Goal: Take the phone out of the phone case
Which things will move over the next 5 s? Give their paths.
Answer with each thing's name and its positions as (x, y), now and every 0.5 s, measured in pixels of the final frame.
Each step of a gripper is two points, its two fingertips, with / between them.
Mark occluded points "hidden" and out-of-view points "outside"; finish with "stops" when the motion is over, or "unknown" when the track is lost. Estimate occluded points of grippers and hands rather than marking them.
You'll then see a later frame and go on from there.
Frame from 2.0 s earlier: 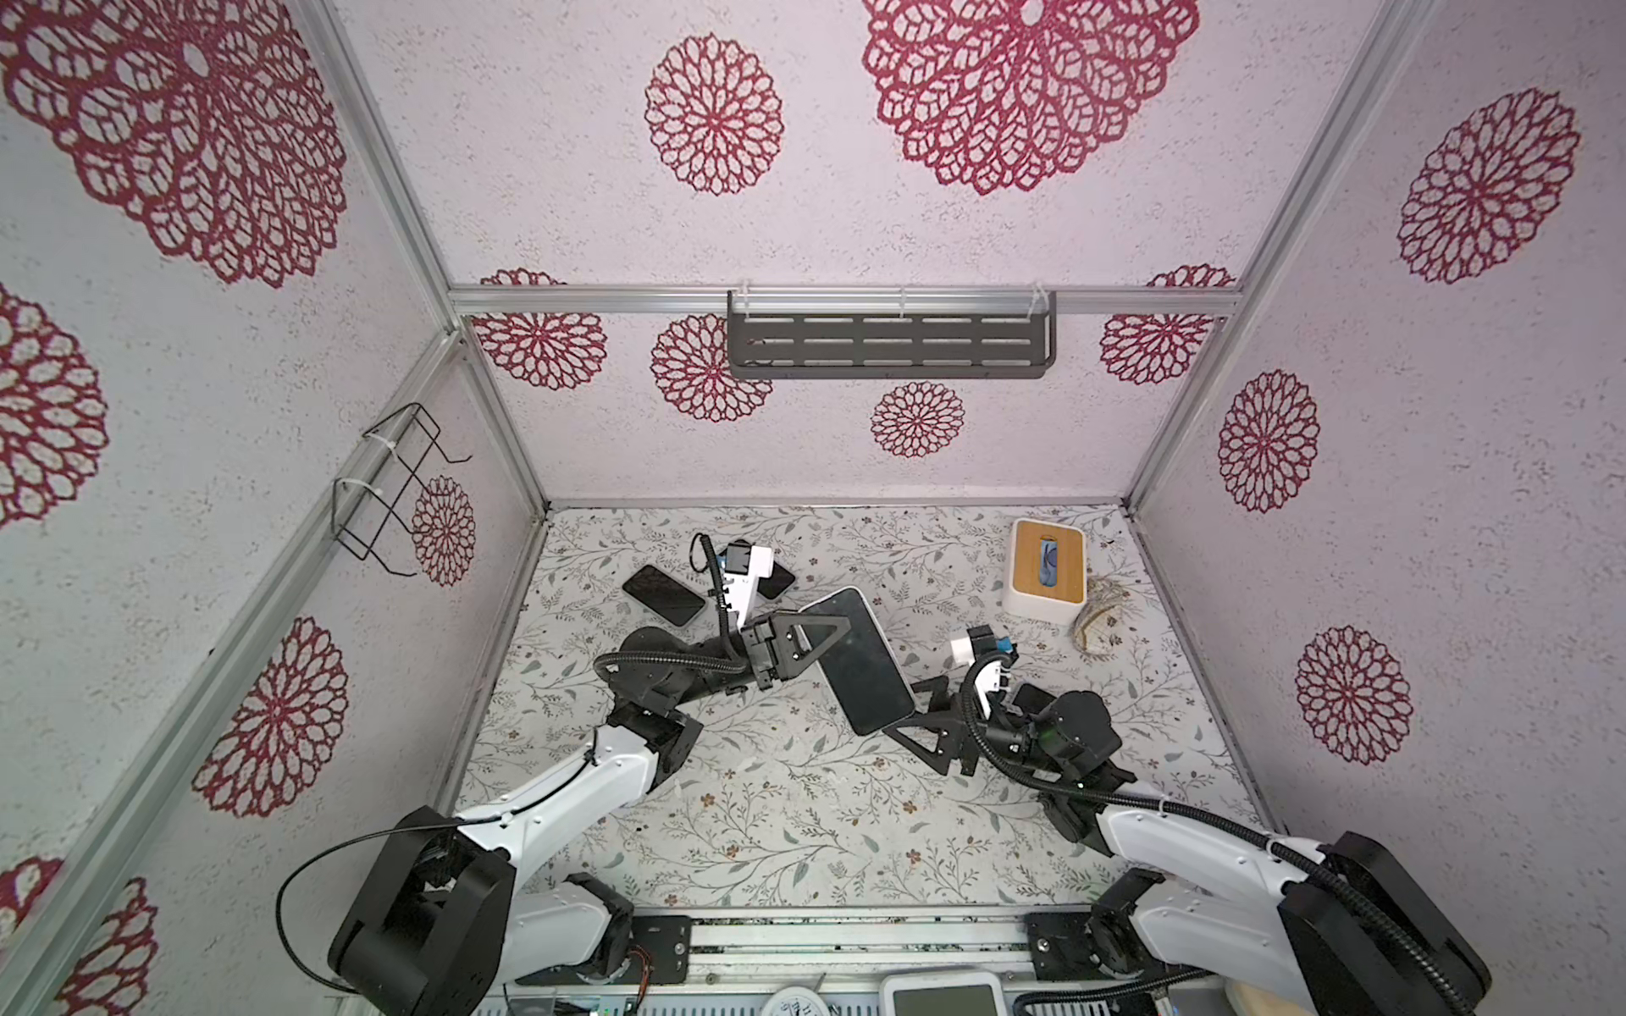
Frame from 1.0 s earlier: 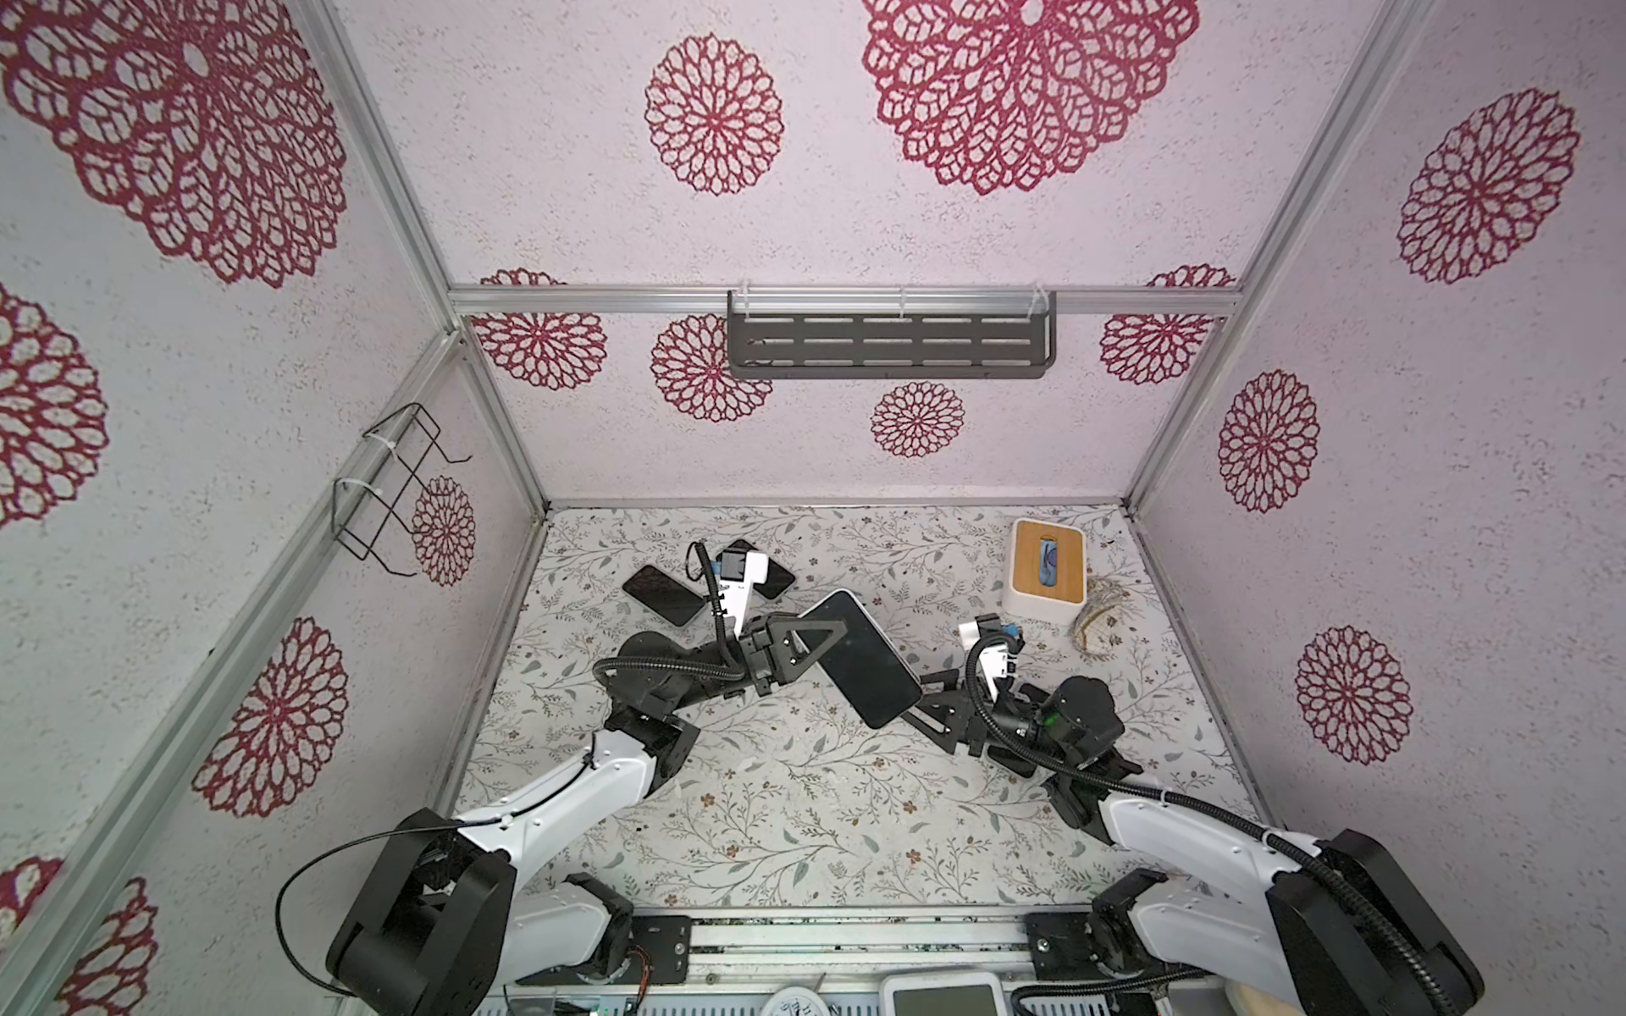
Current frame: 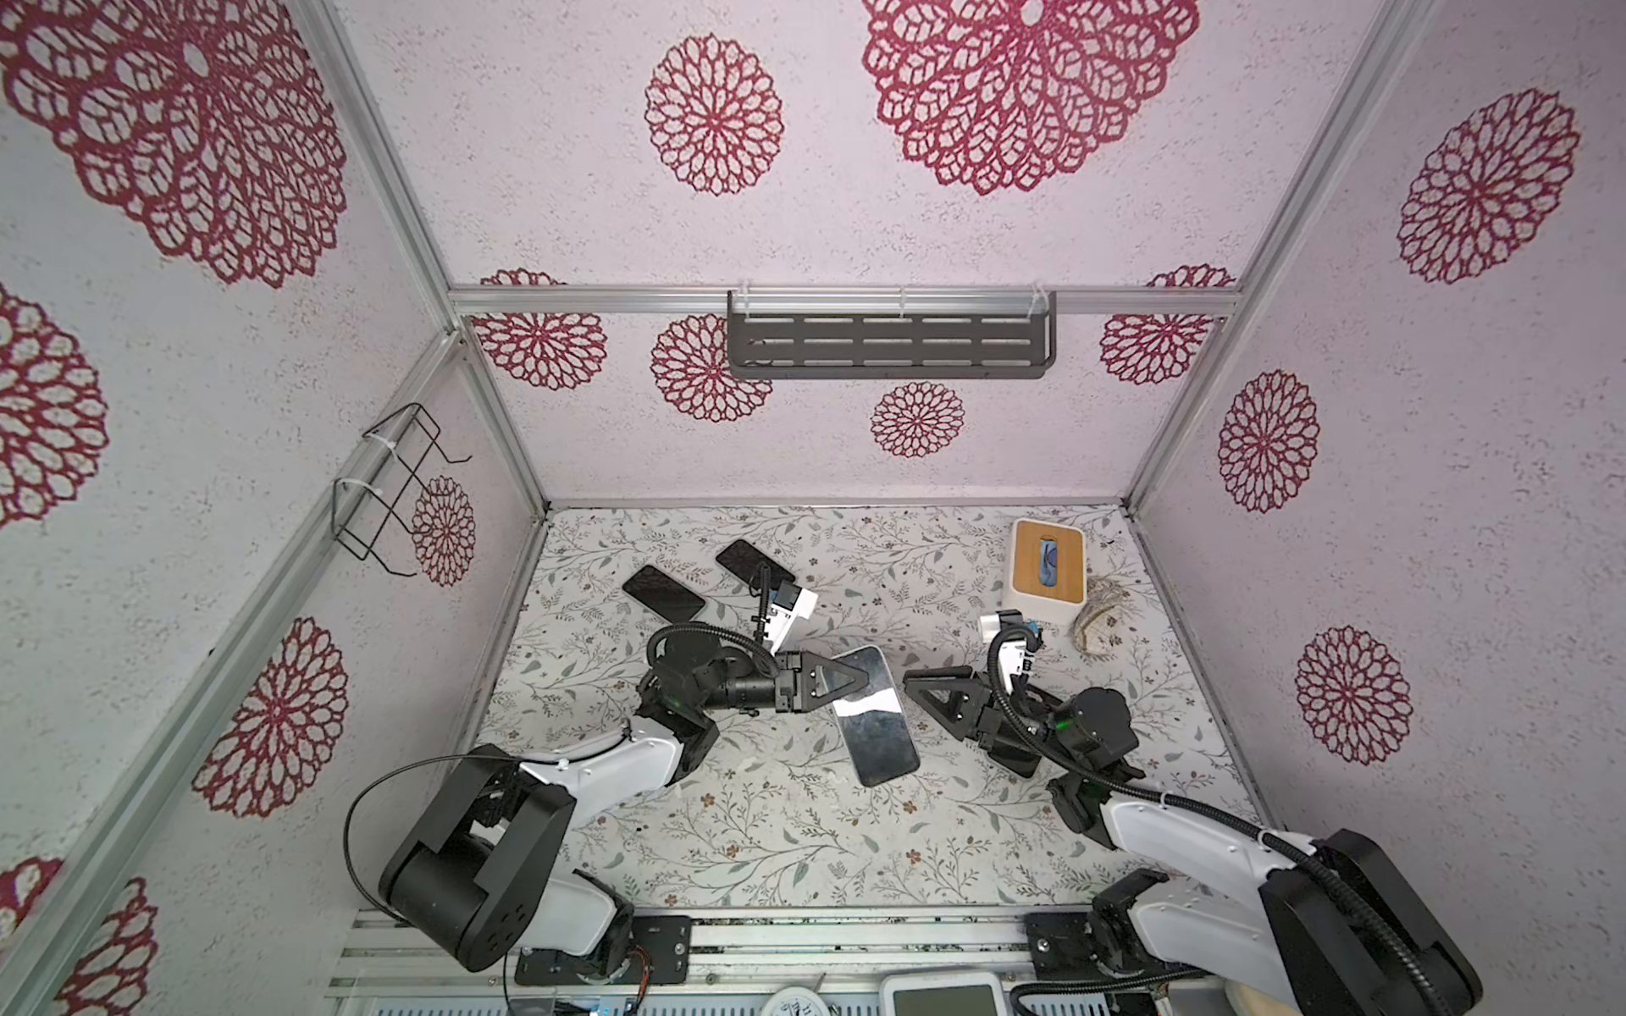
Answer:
robot's right gripper: (907, 686)/(905, 676) (920, 729)/(922, 718) (916, 742)/(916, 731) (929, 742)/(927, 727) (918, 748)/(916, 737) (928, 748)/(924, 733) (920, 750)/(916, 737) (911, 755)/(908, 742) (901, 756)/(898, 746) stops

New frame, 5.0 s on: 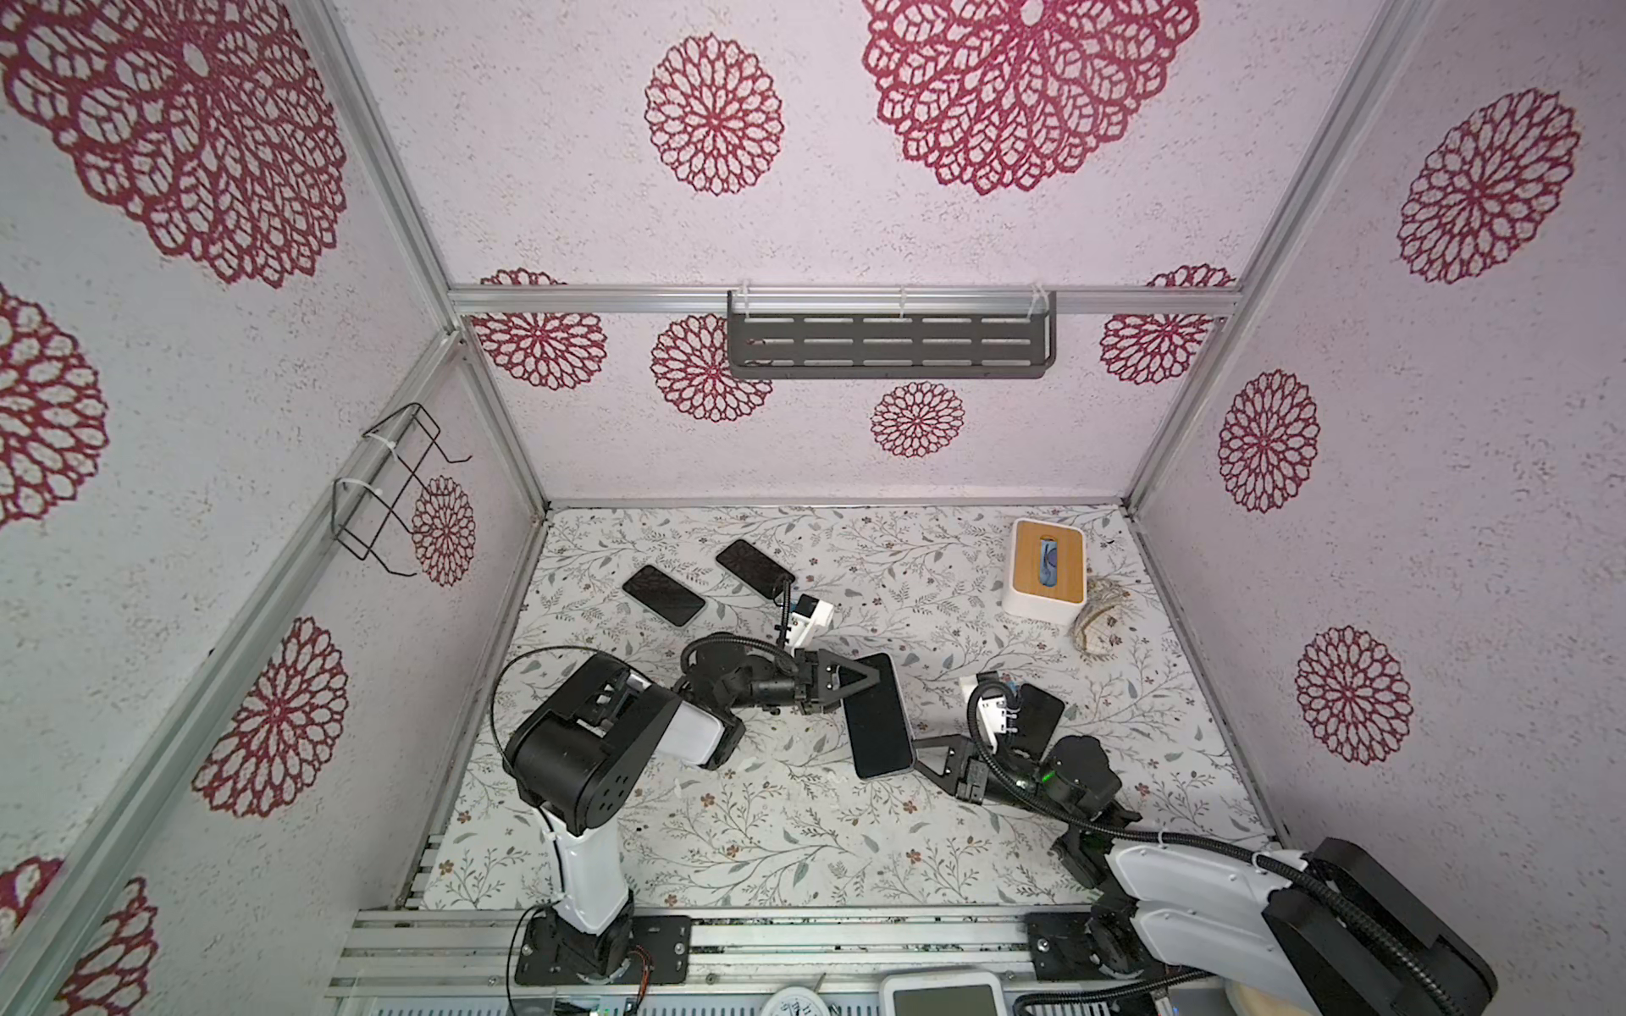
black phone: (877, 716) (877, 719) (879, 724) (879, 724) (879, 724) (880, 729) (881, 734) (879, 738) (865, 731) (851, 724) (818, 730)
robot's left gripper: (877, 684)/(878, 678) (861, 672)/(875, 660) (824, 671)/(869, 669) (847, 706)/(907, 749) (869, 728)/(913, 782) (872, 735)/(901, 772) (887, 744)/(902, 763) (889, 748)/(895, 755) (882, 747)/(887, 753) (858, 734)/(864, 740) (810, 735)/(816, 739)

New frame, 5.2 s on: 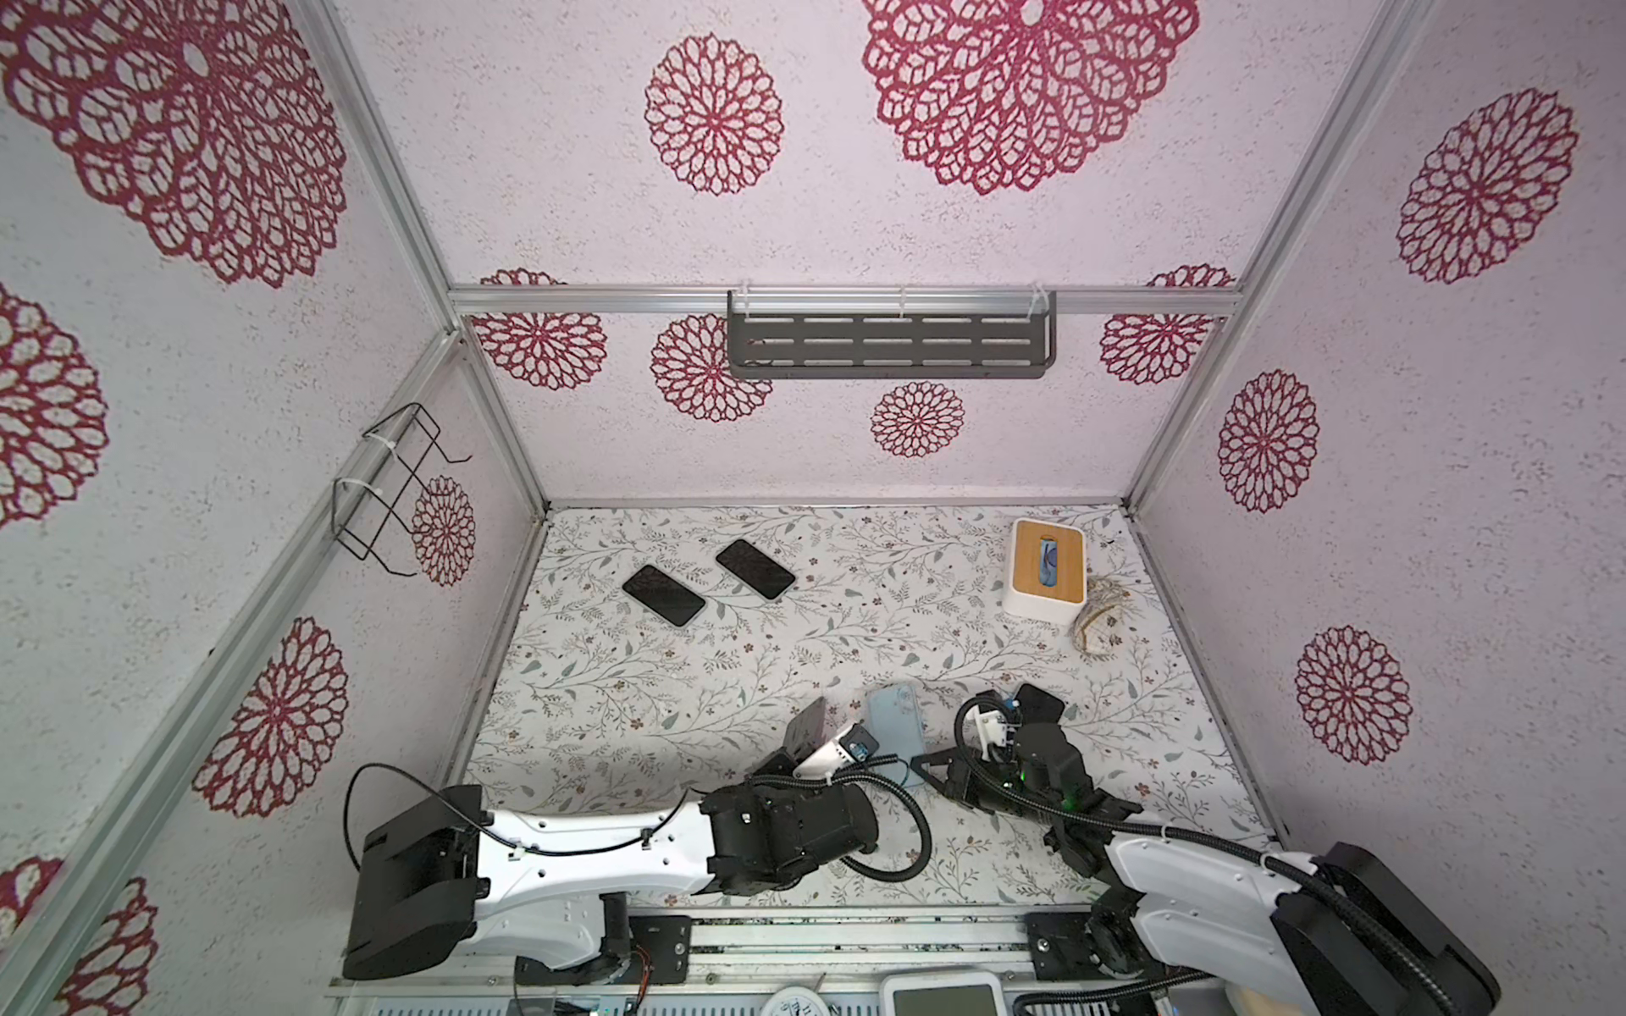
light blue phone case: (894, 732) (882, 732) (879, 740) (879, 745) (871, 749) (851, 752) (844, 752) stops
robot's left gripper: (804, 748)/(809, 753) (823, 759)/(827, 765) (835, 775)/(839, 784) (836, 790)/(843, 810) (799, 734)/(844, 782) (722, 711)/(794, 726) (708, 714)/(782, 720) (700, 715)/(774, 717) (727, 717)/(797, 720) (751, 711)/(818, 716) (752, 713)/(819, 718)
robot's right gripper: (912, 765)/(915, 766) (899, 760)/(902, 762) (897, 769)/(900, 771) (896, 771)/(899, 773) (890, 777)/(893, 779) (866, 782)/(869, 785) (842, 779)/(851, 785) (841, 771)/(881, 787) (941, 744)/(1002, 761) (1004, 739)/(1071, 763) (999, 725)/(1063, 748)

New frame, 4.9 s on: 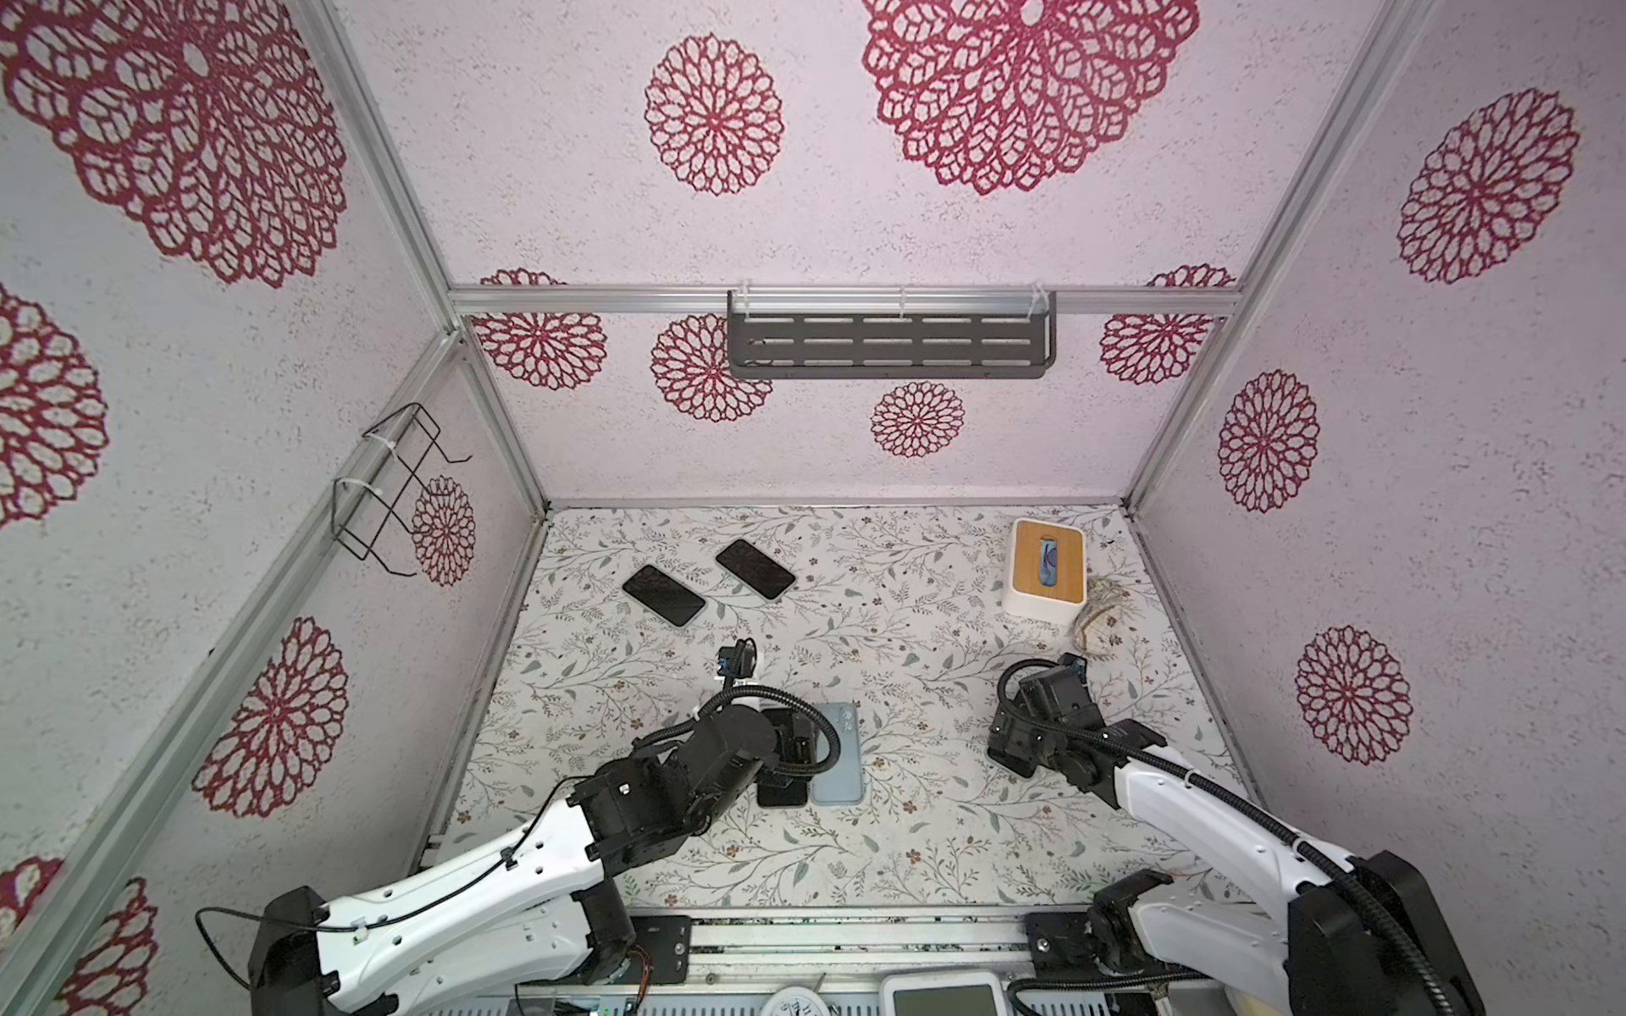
robot's right gripper: (1000, 723)/(1064, 746) (994, 724)/(1056, 746) (995, 732)/(1051, 751) (999, 729)/(1046, 746) (996, 731)/(1054, 750) (994, 730)/(1056, 751) (994, 731)/(1056, 752) (993, 724)/(1055, 745) (998, 712)/(1056, 732) (1005, 707)/(1052, 724) (998, 707)/(1029, 717)

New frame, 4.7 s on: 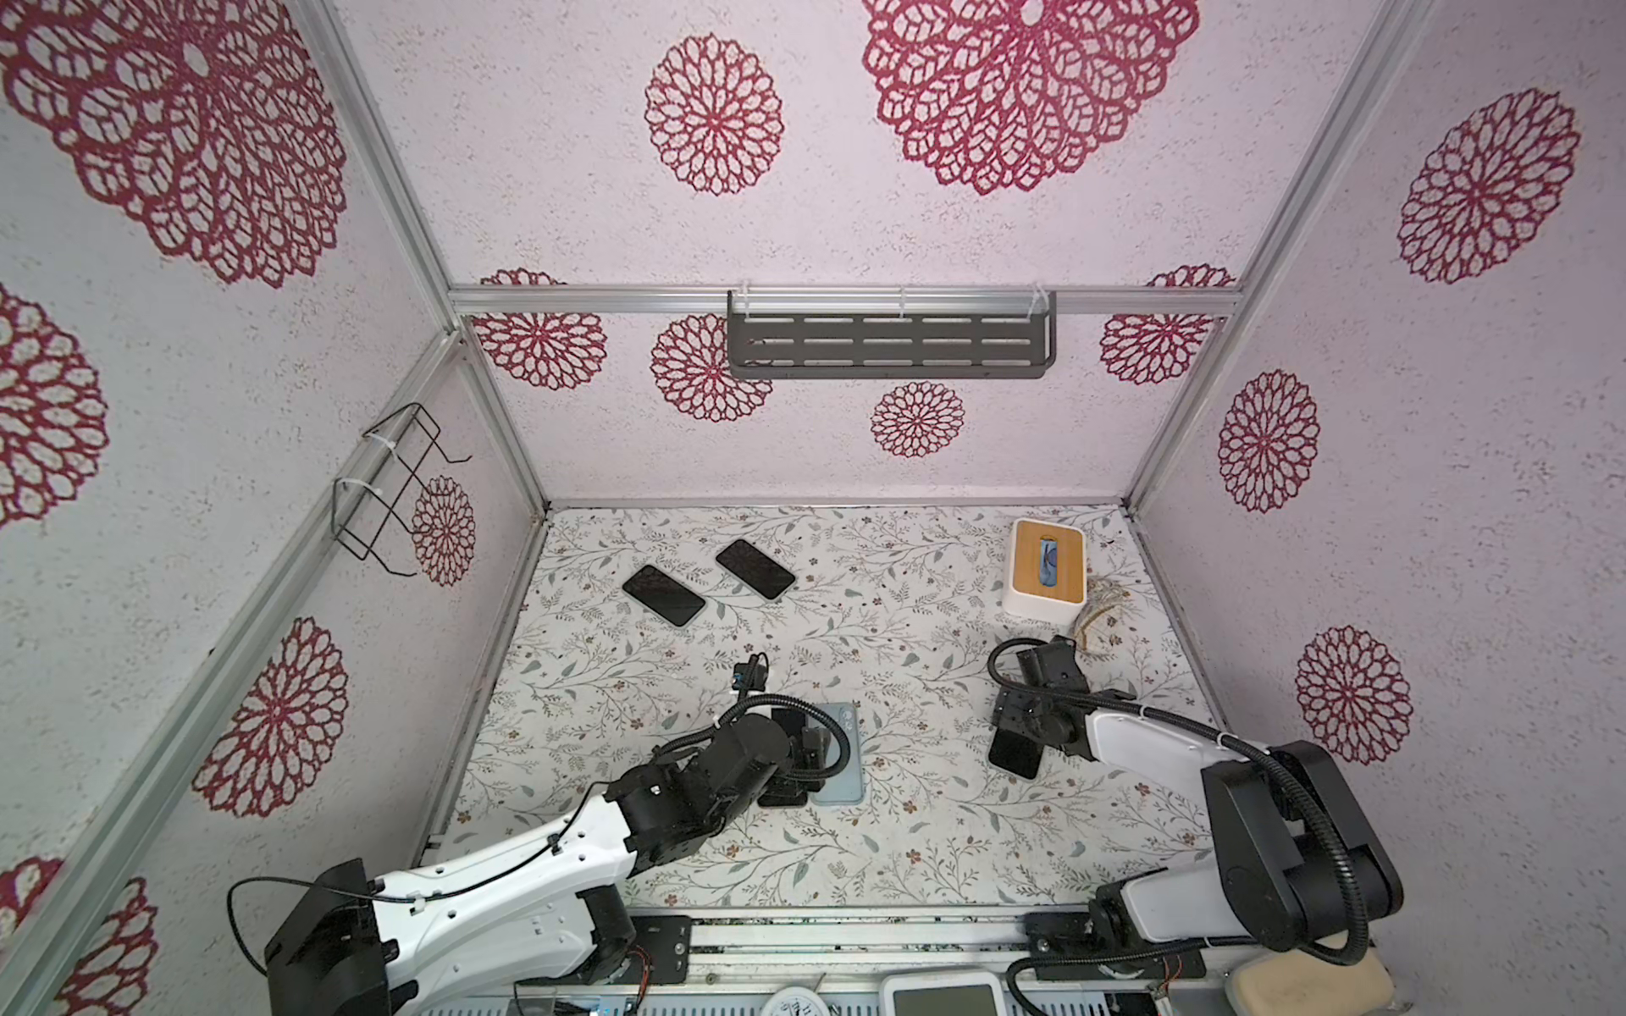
black phone in pale case: (1021, 732) (1011, 732) (1009, 732) (1010, 732) (1011, 732) (1012, 732) (1009, 735) (979, 738) (932, 734) stops
robot's left gripper: (763, 733)/(827, 735) (783, 725)/(841, 721) (787, 726)/(844, 721) (782, 728)/(840, 723) (783, 731)/(839, 726) (781, 735)/(837, 731) (793, 733)/(847, 727) (835, 705)/(881, 687) (862, 701)/(892, 678) (878, 712)/(901, 693) (903, 712)/(911, 705)
robot's right gripper: (1001, 708)/(1048, 725) (988, 709)/(1034, 722) (985, 733)/(1046, 754) (979, 730)/(1041, 750) (979, 727)/(1040, 744) (986, 728)/(1038, 741) (983, 730)/(1031, 740) (953, 737)/(998, 739) (906, 740)/(946, 730) stops

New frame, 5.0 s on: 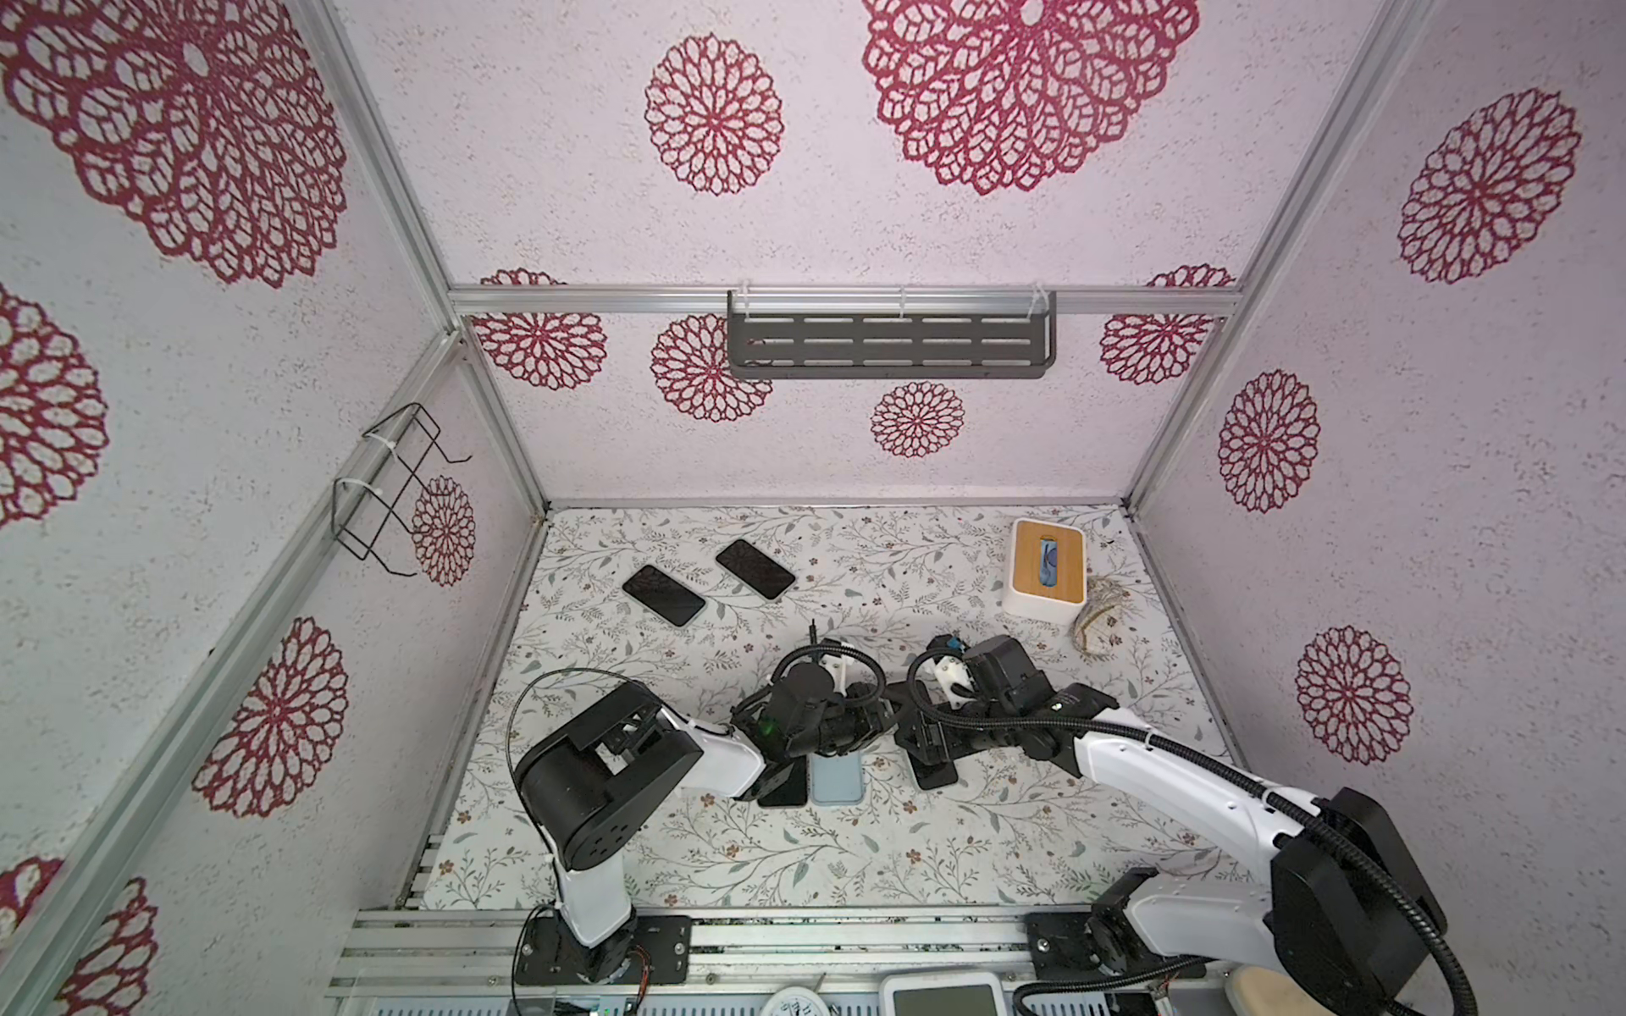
black phone in pale case: (925, 734) (902, 716) (817, 669) (787, 649) stops
robot's left gripper: (903, 712)/(911, 705) (884, 689)/(888, 686) (779, 621)/(783, 620) (761, 635)/(763, 633) stops
robot's right gripper: (898, 738)/(936, 728) (888, 720)/(933, 706) (897, 704)/(927, 691) (851, 724)/(861, 699) (829, 721)/(834, 700) (824, 718)/(826, 704) (820, 715)/(822, 708) (818, 715)/(818, 712) (819, 718)/(821, 705) (827, 708)/(827, 704) (831, 708)/(831, 704)

